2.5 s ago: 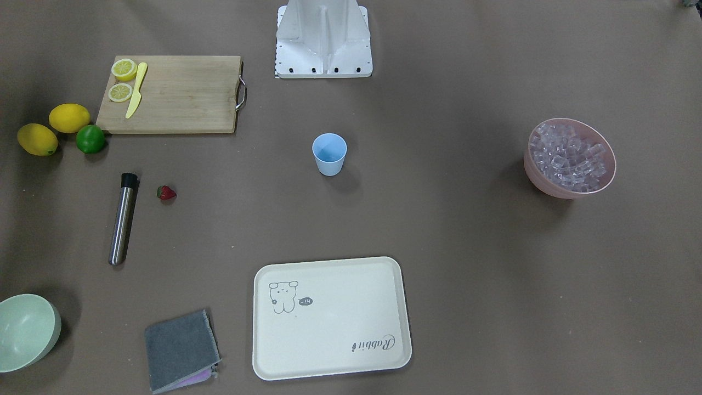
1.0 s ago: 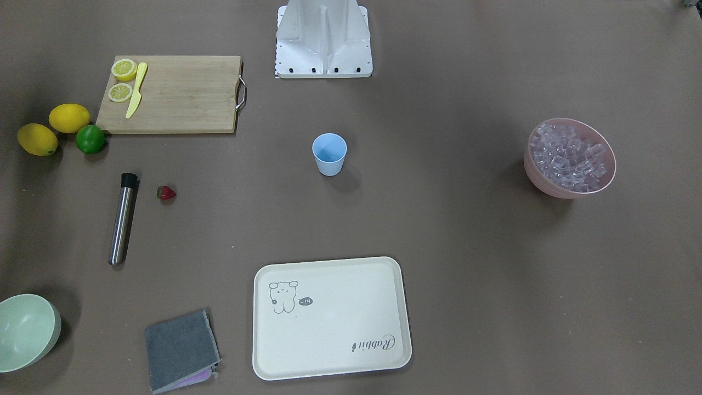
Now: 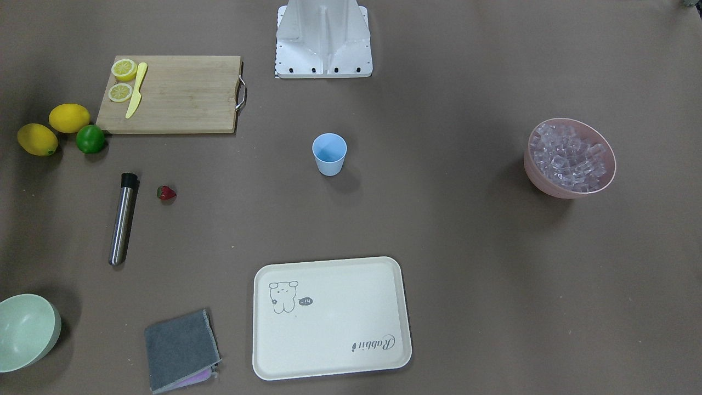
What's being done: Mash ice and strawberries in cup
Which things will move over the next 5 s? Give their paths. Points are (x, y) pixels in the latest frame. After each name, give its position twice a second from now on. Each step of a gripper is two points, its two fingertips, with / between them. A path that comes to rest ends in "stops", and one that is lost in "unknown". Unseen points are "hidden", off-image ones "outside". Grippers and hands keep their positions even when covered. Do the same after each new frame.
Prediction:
robot's left gripper: outside outside outside outside outside/(675, 177) (630, 176)/(592, 152) (598, 169)/(567, 141) (598, 160)/(572, 129) (574, 156)/(557, 124) (554, 153)/(540, 122) (551, 154)/(540, 126)

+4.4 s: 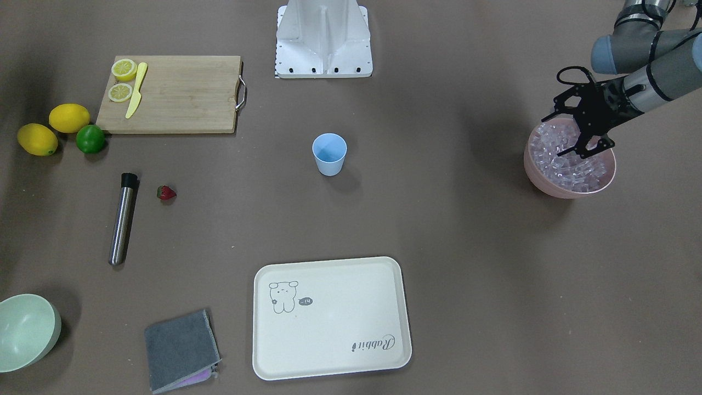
robot's left gripper: (558, 154)/(543, 122) (551, 154)/(539, 124) (552, 154)/(542, 127) (551, 151)/(544, 131) (552, 144)/(552, 144) (557, 149)/(555, 145) (571, 167)/(555, 134) (568, 172)/(550, 139) (575, 177)/(554, 145) stops

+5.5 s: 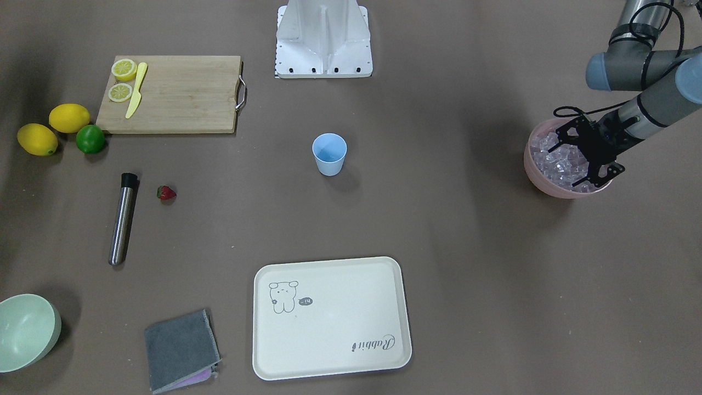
clear ice cube: (557, 155) (558, 154) (558, 154) (559, 155) (559, 155) (557, 153) (558, 153) (517, 153) (475, 154) (422, 148) (366, 140)
clear ice cube: (563, 167) (563, 167) (563, 167) (563, 167) (562, 166) (561, 164) (562, 165) (520, 166) (476, 167) (423, 160) (367, 151)
robot's left gripper: (573, 183)/(551, 153) (574, 177)/(553, 146) (569, 176)/(548, 145) (570, 174)/(555, 154) (567, 170)/(555, 154) (567, 165)/(556, 148) (568, 168)/(556, 150) (543, 176)/(531, 155) (488, 174)/(476, 152) (422, 168)/(410, 147) (372, 157)/(359, 138)

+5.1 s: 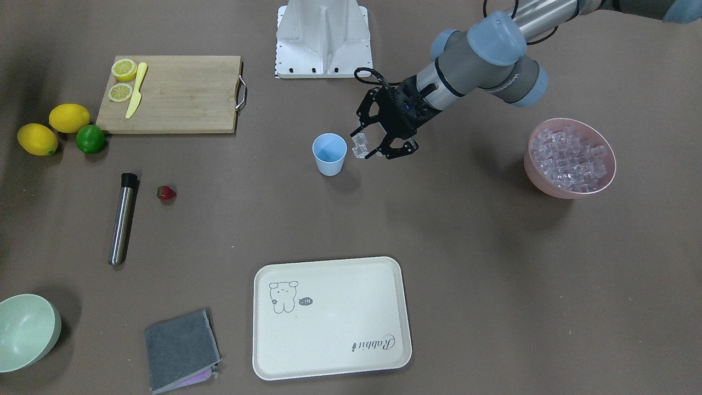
clear ice cube: (359, 139) (346, 138) (333, 137) (330, 143) (329, 150) (328, 157) stops
clear ice cube: (360, 150) (347, 149) (334, 147) (331, 151) (331, 155) stops
robot's left gripper: (366, 156)/(353, 137) (342, 149)/(330, 131) (338, 152)/(326, 135) (334, 152)/(322, 135) (344, 160)/(321, 128) (397, 182)/(374, 147) (488, 191)/(467, 152) (563, 185)/(542, 148) (581, 184)/(561, 149) (579, 179)/(560, 145) (563, 174)/(547, 141)

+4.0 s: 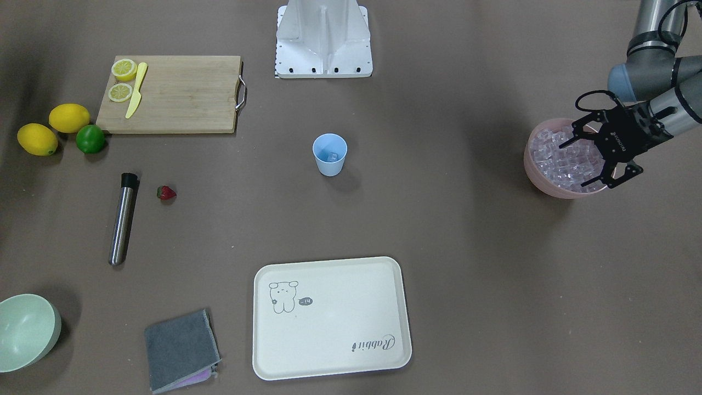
clear ice cube: (550, 151) (550, 151) (550, 151) (549, 151) (548, 151) (547, 151) (530, 160) (499, 179) (467, 198) (461, 202) (461, 202)
clear ice cube: (553, 163) (553, 163) (553, 163) (553, 163) (552, 162) (551, 161) (541, 169) (524, 186) (506, 204) stops
robot's left gripper: (581, 184)/(561, 149) (579, 179)/(560, 145) (564, 174)/(548, 140) (551, 174)/(537, 143) (546, 167)/(538, 149) (548, 166)/(540, 149) (563, 166)/(554, 147) (558, 176)/(548, 156) (518, 180)/(513, 171) (484, 173)/(484, 173) (472, 187)/(469, 179)

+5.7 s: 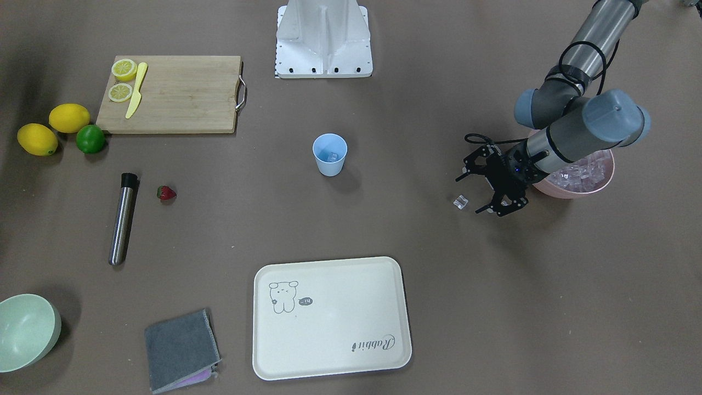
clear ice cube: (461, 202) (461, 202) (460, 201) (451, 194) (441, 186) (416, 175) (381, 161) (346, 148) (336, 150) (329, 155) (329, 155)
robot's left gripper: (477, 210)/(459, 181) (469, 214)/(450, 187) (466, 215)/(449, 192) (462, 205)/(456, 196) (452, 197)/(445, 187) (414, 181)/(407, 171) (372, 163)/(365, 152) (345, 154)/(339, 144) (332, 147)/(326, 137) (331, 145)/(320, 127) (360, 172)/(338, 137)

